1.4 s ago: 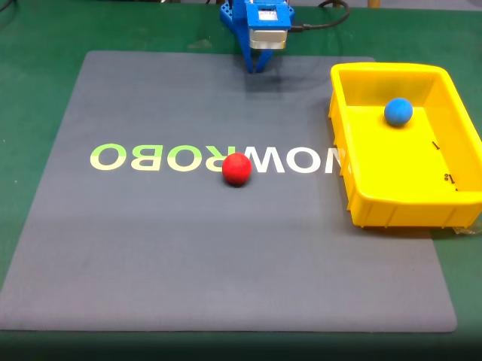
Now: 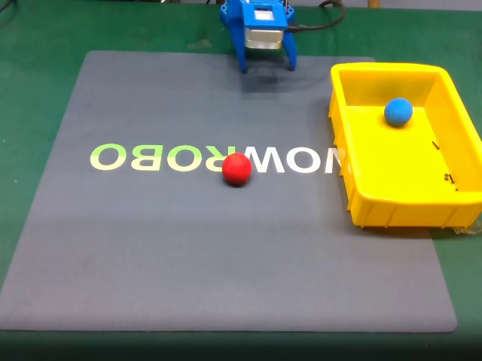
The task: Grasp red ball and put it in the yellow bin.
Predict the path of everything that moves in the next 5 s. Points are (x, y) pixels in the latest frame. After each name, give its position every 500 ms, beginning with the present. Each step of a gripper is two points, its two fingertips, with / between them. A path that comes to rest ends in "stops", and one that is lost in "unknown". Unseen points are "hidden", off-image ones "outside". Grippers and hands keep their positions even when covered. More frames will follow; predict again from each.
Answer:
red ball: (236, 168) (236, 168) (236, 168) (236, 168) (236, 168) (236, 169) (234, 169) (246, 161) (311, 119) (371, 84) (409, 77)
blue gripper: (244, 72)/(292, 69) (226, 92)/(278, 90) (208, 111)/(264, 112) (195, 132)/(254, 134) (201, 160)/(260, 161) (207, 179)/(261, 180) (215, 182)/(252, 183) (234, 176)/(258, 177) (299, 136)/(326, 135) (360, 102)/(389, 98) (400, 94)/(435, 84)

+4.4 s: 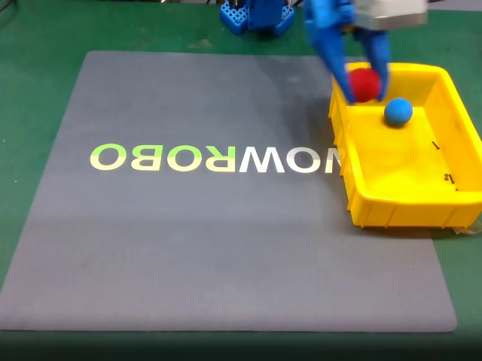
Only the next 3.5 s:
red ball: (364, 85) (402, 78) (428, 112) (422, 129) stops
blue gripper: (352, 104)/(380, 101) (392, 96)/(426, 87) (414, 92)/(464, 68) (401, 69)/(460, 40) outside (256, 72)/(263, 71) stops

